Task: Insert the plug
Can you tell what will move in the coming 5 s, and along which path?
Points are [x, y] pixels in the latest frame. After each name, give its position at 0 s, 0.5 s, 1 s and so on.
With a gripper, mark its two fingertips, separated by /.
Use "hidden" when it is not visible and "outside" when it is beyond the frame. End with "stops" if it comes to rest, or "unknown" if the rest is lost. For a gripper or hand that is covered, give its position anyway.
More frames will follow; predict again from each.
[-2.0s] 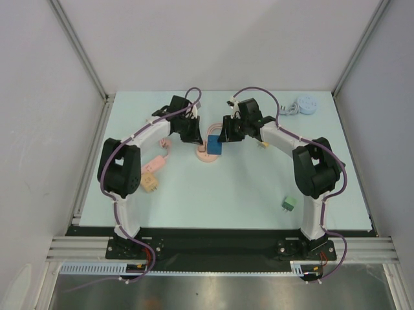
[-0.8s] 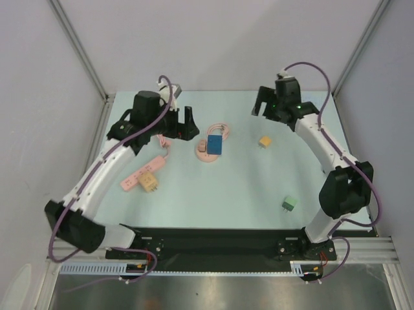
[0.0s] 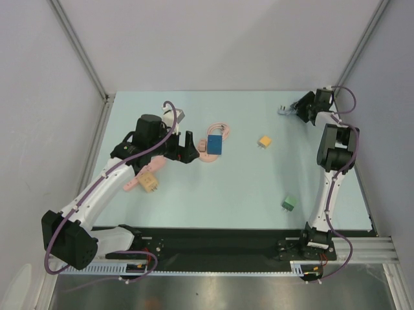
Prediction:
light blue round power socket: [307, 105] [300, 104] [273, 112] [261, 126] [253, 159] [251, 169] stops
robot's left gripper: [180, 148]/[198, 154] [180, 147]/[197, 153] [180, 147]/[198, 153] [180, 147]/[197, 153] [178, 145]/[196, 151] [169, 142]/[190, 145] [189, 146]/[205, 153] [201, 145]/[216, 151] [230, 135]/[241, 142] [250, 138]/[260, 149] [252, 140]/[263, 151]
robot's right gripper: [292, 106]/[298, 113] [292, 106]/[292, 106] [270, 111]/[270, 111] [258, 136]/[258, 136] [249, 172]/[249, 172] [241, 175]/[259, 176] [264, 147]/[279, 152] [264, 131]/[274, 132] [262, 141]/[265, 141] [287, 137]/[293, 141] [296, 128]/[302, 134]

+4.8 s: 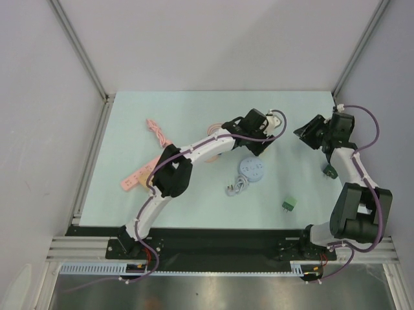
small yellow plug: hidden hidden hidden [259, 134] [257, 140] [254, 139] [255, 143] [261, 153] [262, 160] stops
robot's left gripper: [254, 141]/[263, 151] [251, 145]/[261, 156] [253, 148]/[258, 154] [251, 129]/[257, 137] [247, 140]/[252, 148] [247, 138]/[252, 146] [238, 139]/[249, 153] [228, 169]/[239, 176] [233, 176]/[243, 181] [229, 179]/[238, 182] [228, 179]/[237, 182]
robot's right gripper: [296, 131]/[301, 137] [298, 125]/[303, 131] [293, 128]/[299, 134] [274, 128]/[280, 134] [256, 132]/[261, 137] [250, 137]/[253, 139] [258, 137]/[261, 139] [262, 151]/[267, 151] [260, 158]/[265, 157] stops

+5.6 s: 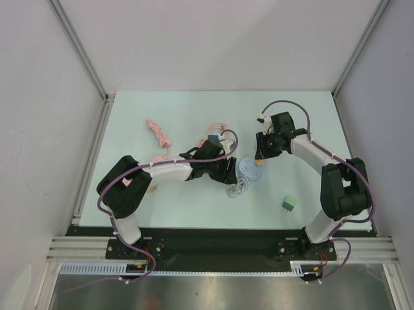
light blue round power socket: [251, 169] [251, 169] [249, 169] [241, 169] [232, 170] [224, 172] [228, 171] [244, 164] [253, 165] stops
small yellow plug: [259, 160] [259, 161] [256, 162] [249, 164] [242, 164] hidden hidden hidden [259, 163] [259, 163] hidden
robot's left gripper: [227, 178]/[236, 181] [227, 178]/[236, 181] [223, 173]/[233, 176] [206, 152]/[218, 155] [199, 157]/[211, 160] [196, 160]/[208, 163] [189, 159]/[203, 162] [185, 160]/[200, 163] [167, 165]/[185, 163] [132, 176]/[149, 164] [139, 186]/[154, 174]
robot's right gripper: [257, 157]/[262, 156] [256, 158]/[261, 157] [253, 159]/[258, 158] [247, 162]/[252, 161] [237, 163]/[242, 163] [228, 168]/[234, 168] [234, 165]/[240, 165] [250, 159]/[255, 159] [255, 162]/[277, 160] [250, 156]/[272, 152] [238, 164]/[257, 158]

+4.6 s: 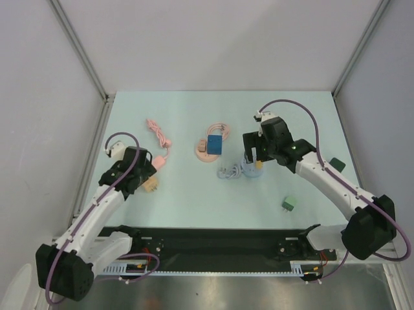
beige cube plug adapter: [149, 182] [151, 183] [160, 181] [171, 173] [177, 175] [182, 177] [202, 167] [217, 174] [219, 177] [219, 175] [219, 173]
robot's left gripper: [133, 181]/[149, 169] [142, 186]/[155, 176] [154, 182]/[163, 174] [169, 177]/[177, 168] [174, 178]/[181, 169] [175, 178]/[188, 166] [177, 161]/[192, 162] [200, 154]/[204, 172] [210, 156]/[210, 177] [218, 164]/[214, 184] [222, 166]/[218, 180]
robot's right gripper: [246, 156]/[267, 151] [236, 167]/[255, 160] [215, 192]/[229, 175] [184, 194]/[194, 173] [175, 182]/[183, 168] [179, 182]/[186, 170] [196, 178]/[205, 164] [219, 182]/[222, 168] [223, 185]/[222, 170] [222, 183]/[220, 169] [222, 182]/[220, 168]

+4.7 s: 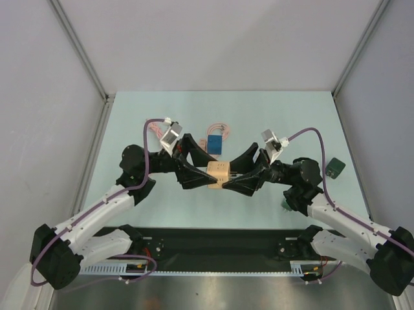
beige cube plug adapter: [219, 174] [219, 171] [229, 171] [224, 162] [221, 154] [233, 151] [243, 153] [243, 158] stops
robot's left gripper: [220, 165]/[217, 180] [222, 165]/[219, 177] [228, 163]/[230, 174] [213, 151]/[221, 161] [212, 149]/[220, 161] [230, 143]/[235, 157] [243, 145]/[245, 158] [243, 151]/[244, 164] [242, 149]/[242, 162] stops
robot's right gripper: [222, 183]/[220, 168] [223, 179]/[220, 165] [229, 180]/[231, 163] [258, 153]/[271, 157] [256, 157]/[263, 158] [250, 153]/[263, 153] [271, 141]/[289, 144] [283, 146]/[302, 152] [287, 141]/[308, 148] [295, 134]/[316, 142] [295, 134]/[316, 142]

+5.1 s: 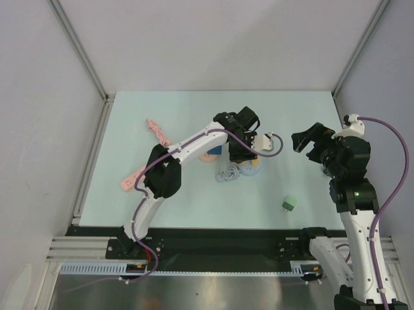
light blue round power socket: [249, 164] [249, 164] [249, 164] [249, 164] [249, 164] [249, 164] [247, 162] [246, 161] [243, 160] stops
small yellow plug: [256, 159] [256, 159] [256, 159] [256, 159] [256, 159] [256, 159] [254, 158] [252, 156] [250, 155] [247, 153] [246, 153]
robot's left gripper: [240, 150]/[240, 163] [241, 151]/[241, 163] [242, 152]/[242, 164] [249, 153]/[248, 165] [249, 153]/[249, 165] [249, 153]/[249, 165] [246, 151]/[247, 163] [244, 151]/[246, 162] [241, 150]/[244, 161] [231, 147]/[236, 162] [229, 146]/[235, 162]
robot's right gripper: [295, 134]/[315, 143] [294, 135]/[315, 143] [294, 134]/[315, 143] [300, 127]/[322, 136] [305, 122]/[327, 131] [304, 122]/[326, 131] [303, 122]/[324, 131] [303, 122]/[324, 131] [309, 119]/[331, 127] stops

